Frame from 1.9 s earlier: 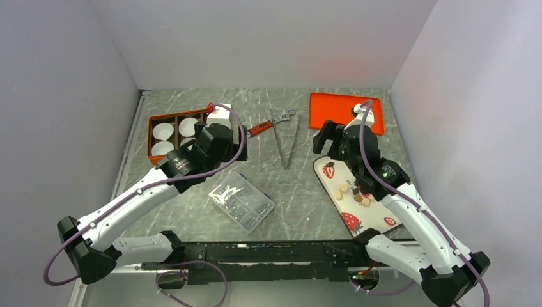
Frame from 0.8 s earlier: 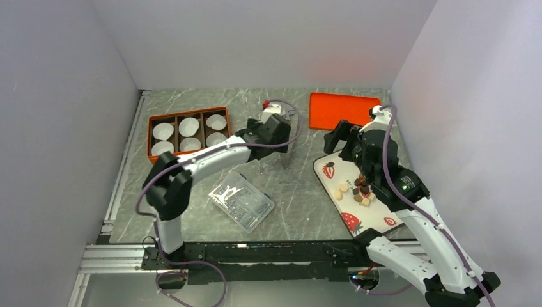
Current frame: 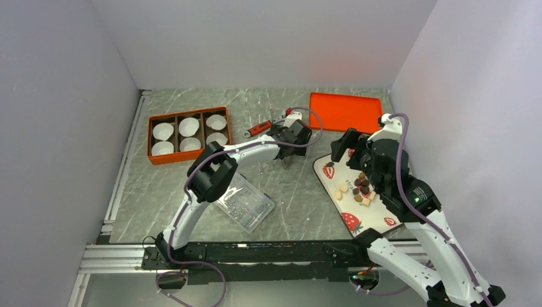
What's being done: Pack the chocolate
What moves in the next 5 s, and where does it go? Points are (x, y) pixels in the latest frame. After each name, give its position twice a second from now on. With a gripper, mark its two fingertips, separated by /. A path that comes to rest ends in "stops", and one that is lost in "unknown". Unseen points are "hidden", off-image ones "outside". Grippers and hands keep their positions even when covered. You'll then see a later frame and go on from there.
metal tongs: (285, 140) (285, 140) (285, 140) (278, 137) (276, 141) (297, 161) (316, 181) (321, 190) (321, 193) (320, 193) (305, 160)
cream white chocolate: (344, 187) (344, 187) (344, 187) (344, 187) (344, 187) (344, 187) (344, 187) (344, 187) (344, 187) (344, 185) (331, 145)
robot's left gripper: (276, 146)/(298, 149) (274, 146)/(293, 148) (279, 145)/(290, 147) (271, 140)/(282, 142) (269, 144)/(280, 148) (289, 161)/(299, 168) (309, 185)/(316, 193) (313, 190)/(320, 199) (313, 195)/(318, 202) (314, 193)/(318, 199) (300, 162)/(305, 167)
robot's right gripper: (334, 143)/(360, 148) (335, 144)/(362, 149) (333, 145)/(359, 151) (332, 145)/(358, 150) (333, 142)/(359, 149) (344, 137)/(370, 147) (350, 136)/(376, 147) stops

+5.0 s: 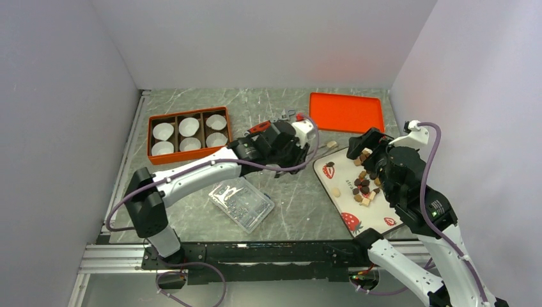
metal tongs: (305, 159) (259, 143) (228, 137) (212, 135) (211, 135) (211, 130) (239, 130) (280, 151) (317, 170) (328, 182) (329, 186)
cream white chocolate: (331, 144) (277, 121) (236, 116) (216, 118) (214, 124) hidden hidden hidden (214, 124) stops
robot's left gripper: (299, 162)/(304, 166) (255, 147)/(261, 149) (217, 136)/(224, 136) (208, 141)/(214, 140) (207, 138)/(215, 137) (207, 136)/(217, 134) (237, 137)/(248, 139) (278, 150)/(288, 155) (308, 171)/(316, 179) (321, 182)/(328, 190) (322, 188)/(328, 196)
robot's right gripper: (352, 138)/(378, 149) (340, 137)/(366, 146) (327, 137)/(353, 143) (325, 137)/(351, 143) (326, 137)/(352, 143) (326, 138)/(352, 143) (335, 133)/(361, 140) (344, 131)/(370, 140) (351, 131)/(378, 141) (353, 132)/(380, 142) (348, 131)/(375, 141)

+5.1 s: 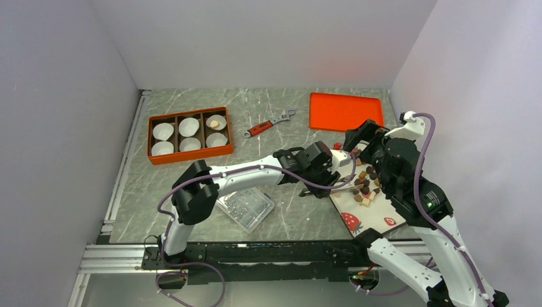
metal tongs: (329, 187) (329, 193) (329, 192) (323, 183) (299, 172) (252, 152) (215, 153) (211, 155) (210, 153) (221, 147) (256, 145)
dark chocolate piece: (356, 192) (356, 190) (356, 187) (350, 174) (324, 160) (269, 130) (222, 133) (219, 140) (219, 143) (219, 144) hidden
robot's left gripper: (322, 189)/(328, 196) (322, 197)/(327, 203) (323, 195)/(327, 199) (316, 186)/(320, 190) (291, 173)/(295, 176) (249, 155)/(254, 157) (214, 155)/(219, 155) (207, 158)/(212, 157) (205, 158)/(214, 157) (213, 149)/(222, 149) (262, 146)/(270, 150)
robot's right gripper: (348, 130)/(375, 141) (353, 129)/(380, 140) (354, 129)/(381, 139) (357, 130)/(383, 141) (354, 132)/(380, 142) (341, 131)/(368, 139) (333, 132)/(359, 138) (330, 131)/(356, 138) (330, 131)/(356, 138) (331, 131)/(357, 138) (340, 129)/(366, 137)

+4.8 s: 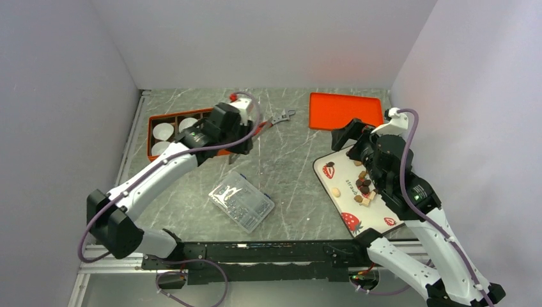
metal tongs: (244, 139) (283, 159) (322, 178) (332, 184) (334, 187) (335, 188) (328, 180) (309, 168) (273, 150) (237, 137) (202, 132)
dark brown chocolate piece: (358, 182) (358, 182) (358, 182) (358, 182) (358, 182) (358, 182) (352, 172) (332, 157) (293, 134) (252, 117) (208, 113)
robot's left gripper: (243, 144)/(252, 146) (293, 156)/(301, 161) (319, 176)/(325, 183) (327, 186)/(333, 193) (329, 188)/(335, 195) (329, 190)/(334, 195) (323, 183)/(328, 188) (309, 171)/(313, 175) (276, 150)/(281, 152) (233, 141)/(239, 142) (194, 137)/(200, 136)
robot's right gripper: (335, 130)/(361, 137) (352, 126)/(378, 136) (368, 129)/(393, 141) (370, 129)/(395, 143) (369, 129)/(395, 142) (369, 129)/(395, 142) (368, 130)/(394, 142) (363, 131)/(388, 143) (353, 130)/(379, 141) (332, 126)/(358, 133) (314, 130)/(339, 134)

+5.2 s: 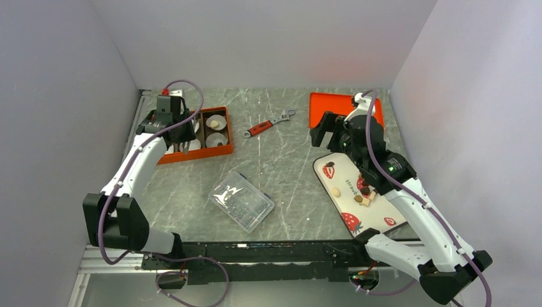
metal tongs: (189, 130) (188, 133) (187, 137) (216, 141) (261, 147) (306, 152) (327, 160) (335, 170) (339, 177) (337, 179) (327, 172)
dark brown chocolate piece: (192, 112) (192, 119) (191, 124) stops
caramel brown chocolate piece: (362, 176) (362, 176) (362, 176) (362, 176) (362, 176) (362, 176) (362, 176) (362, 176) (362, 175) (360, 171) (350, 163)
robot's left gripper: (188, 137)/(194, 136) (182, 142)/(188, 140) (180, 145)/(191, 141) (189, 134)/(200, 132) (245, 129)/(255, 131) (299, 150)/(308, 155) (324, 162)/(332, 169) (331, 177)/(339, 184) (332, 179)/(339, 185) (333, 180)/(337, 185) (324, 174)/(328, 177)
robot's right gripper: (312, 130)/(338, 134) (313, 131)/(339, 134) (313, 131)/(339, 134) (319, 126)/(345, 130) (342, 119)/(370, 127) (365, 119)/(392, 130) (370, 122)/(397, 133) (372, 125)/(399, 136) stops

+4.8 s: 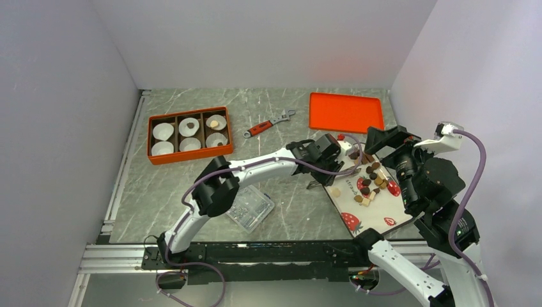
metal tongs: (335, 177) (314, 165) (283, 149) (243, 139) (206, 140) (188, 151) (186, 157) (186, 156) (192, 145) (218, 136) (255, 135)
caramel brown chocolate piece: (357, 169) (337, 153) (304, 133) (258, 119) (211, 120) (191, 134) (190, 142) hidden hidden hidden hidden
robot's left gripper: (327, 180)/(331, 184) (315, 167)/(320, 170) (280, 151)/(285, 153) (240, 137)/(245, 138) (206, 141)/(211, 141) (185, 155)/(191, 153) (183, 163)/(189, 161) (182, 162)/(190, 159) (181, 155)/(191, 153) (216, 138)/(226, 138) (269, 142)/(278, 145)
robot's right gripper: (370, 127)/(398, 137) (365, 125)/(392, 136) (355, 124)/(382, 133) (337, 123)/(363, 131) (324, 125)/(350, 130) (317, 126)/(343, 130) (316, 127)/(342, 131) (317, 126)/(343, 130) (319, 126)/(345, 130) (327, 124)/(353, 129) (346, 121)/(371, 130)

